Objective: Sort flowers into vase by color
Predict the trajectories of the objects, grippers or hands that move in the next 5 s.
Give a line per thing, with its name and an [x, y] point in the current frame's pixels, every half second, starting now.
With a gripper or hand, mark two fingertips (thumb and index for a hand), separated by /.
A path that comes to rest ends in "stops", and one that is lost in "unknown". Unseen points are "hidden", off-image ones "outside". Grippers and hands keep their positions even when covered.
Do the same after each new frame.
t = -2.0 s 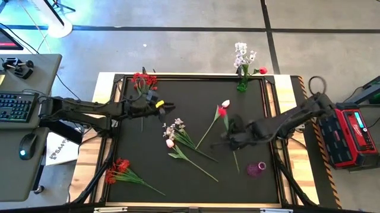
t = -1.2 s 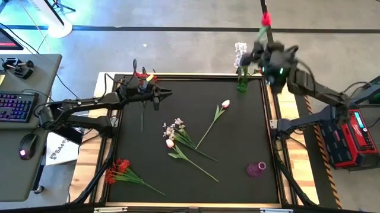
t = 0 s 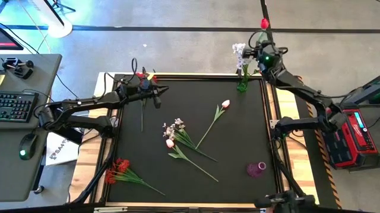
red tulip: [259, 43] [259, 43] [255, 47] [253, 53] [254, 52] [254, 49] [254, 48] stops
left gripper: [169, 86]/[169, 88] [167, 83]/[168, 85] [167, 83]/[167, 85] [167, 83]/[167, 85] [167, 83]/[167, 85] [167, 83]/[167, 85] [166, 81]/[166, 84] [166, 82]/[167, 84] [168, 84]/[168, 86] [167, 82]/[168, 83] [166, 78]/[167, 80]
right gripper: [255, 49]/[257, 47] [255, 49]/[257, 47] [252, 53]/[255, 51] [250, 57]/[252, 56] [252, 61]/[259, 52] [260, 44]/[267, 41] [257, 35]/[264, 29] [262, 14]/[266, 10] [263, 7]/[267, 2] [261, 3]/[263, 0] [268, 5]/[271, 1]

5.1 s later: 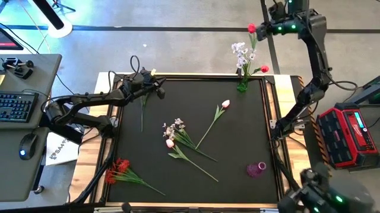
red tulip: [251, 47] [251, 45] [251, 45] [250, 45] [250, 46] [250, 47] [253, 51] [256, 54] [254, 57] stops
left gripper: [166, 77]/[166, 79] [165, 77]/[166, 78] [165, 77]/[166, 78] [165, 77]/[166, 78] [165, 76]/[166, 78] [166, 78]/[167, 79] [168, 78]/[168, 80] [169, 79]/[169, 81] [172, 97]/[173, 101] [178, 108]/[178, 111] [172, 128]/[173, 131]
right gripper: [271, 6]/[275, 1] [260, 3]/[263, 0] [261, 3]/[264, 0] [261, 3]/[264, 0] [262, 3]/[265, 0] [257, 1]/[262, 0] [258, 3]/[266, 3] [265, 7]/[272, 6] [261, 21]/[267, 17] [239, 43]/[246, 35] [212, 83]/[219, 75]
hand on the right: outside [280, 191]/[294, 188] [283, 187]/[296, 185] [286, 188]/[299, 186] [289, 187]/[302, 186] [294, 196]/[307, 195] outside outside outside outside outside

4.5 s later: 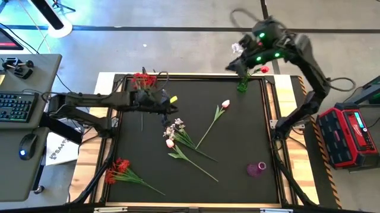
white blossom sprig: [183, 137] [183, 137] [183, 137] [183, 137] [183, 138] [183, 139] [183, 130] [182, 102] [205, 60] [233, 48] [261, 38]
pale pink tulip: [216, 118] [216, 118] [216, 118] [216, 118] [216, 118] [216, 118] [221, 110] [223, 106] stops
left gripper: [178, 108]/[178, 111] [172, 128]/[173, 131] [167, 149]/[167, 152] [168, 149]/[167, 152] [169, 149]/[168, 152] [169, 149]/[168, 152] [170, 149]/[169, 152] [170, 148]/[170, 151] [171, 144]/[171, 148] [178, 140]/[179, 143] [186, 135]/[188, 138]
right gripper: [239, 43]/[246, 35] [212, 83]/[219, 75] [184, 122]/[191, 115] [178, 141]/[186, 131] [180, 140]/[185, 134] [181, 139]/[184, 136] [181, 131]/[183, 128] [183, 105]/[184, 102] [209, 67]/[211, 64] [232, 57]/[234, 54] [254, 49]/[255, 47]

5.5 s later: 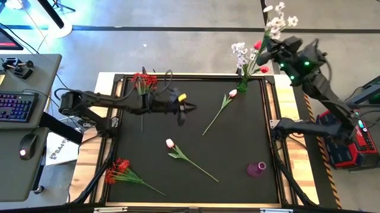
white blossom sprig: [273, 32] [267, 40] [263, 49] [255, 57] [252, 60] [252, 60] [254, 56] stops
left gripper: [197, 105]/[197, 108] [191, 82]/[192, 85] [184, 69]/[185, 72] [182, 66]/[183, 69] [182, 67]/[184, 70] [183, 67]/[185, 71] [183, 68]/[185, 72] [185, 73]/[185, 77] [187, 87]/[188, 90] [190, 105]/[191, 108] [183, 107]/[184, 111]
right gripper: [266, 43]/[268, 40] [261, 50]/[264, 47] [257, 57]/[259, 55] [251, 65]/[253, 63] [250, 69]/[255, 64] [253, 67]/[259, 60] [257, 58]/[263, 53] [253, 62]/[258, 56] [240, 81]/[243, 75] [228, 104]/[230, 97] [227, 113]/[230, 104]

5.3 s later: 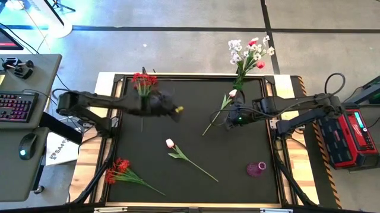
red flower bunch: [144, 91] [144, 91] [144, 91] [152, 92] [170, 93] [185, 97] [191, 109] [212, 113] [234, 117] [256, 120] [258, 127]
left gripper: [179, 109]/[179, 112] [154, 92]/[159, 95] [141, 95]/[149, 95] [150, 98]/[153, 99] [170, 104]/[172, 105] [187, 110]/[187, 112] [191, 121]/[191, 123] [192, 121]/[192, 125] [193, 121]/[194, 126] stops
right gripper: [226, 118]/[230, 108] [223, 113]/[227, 104] [222, 111]/[226, 102] [219, 113]/[222, 105] [207, 116]/[210, 109] [196, 118]/[198, 112] [189, 120]/[191, 114] [213, 124]/[214, 119] [236, 127]/[237, 123] [259, 131]/[259, 128] [262, 137]/[262, 134]

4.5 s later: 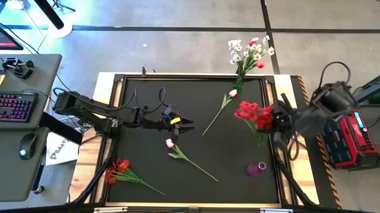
red flower bunch: [256, 120] [258, 127] [259, 130] [259, 133] [258, 148] [256, 155] [256, 158] stops
orange-red flower bunch: [126, 175] [126, 175] [126, 175] [126, 175] [126, 175] [126, 175] [126, 175] [126, 175] [126, 175] [126, 175] [132, 169]
left gripper: [194, 121]/[195, 128] [193, 123]/[194, 129] [192, 123]/[194, 130] [192, 123]/[194, 130] [192, 122]/[194, 128] [190, 129]/[192, 136] [176, 147]/[175, 155] [148, 168]/[143, 177] [136, 172]/[129, 183] [133, 176]/[131, 179] [138, 169]/[137, 172]
right gripper: [259, 131]/[259, 128] [262, 137]/[262, 134] [264, 139]/[265, 136] [264, 141]/[264, 138] [261, 153]/[261, 149] [267, 163]/[263, 153] [254, 165]/[250, 154] [210, 144]/[212, 134] [185, 154]/[189, 146] [189, 164]/[195, 155] [189, 163]/[195, 154]

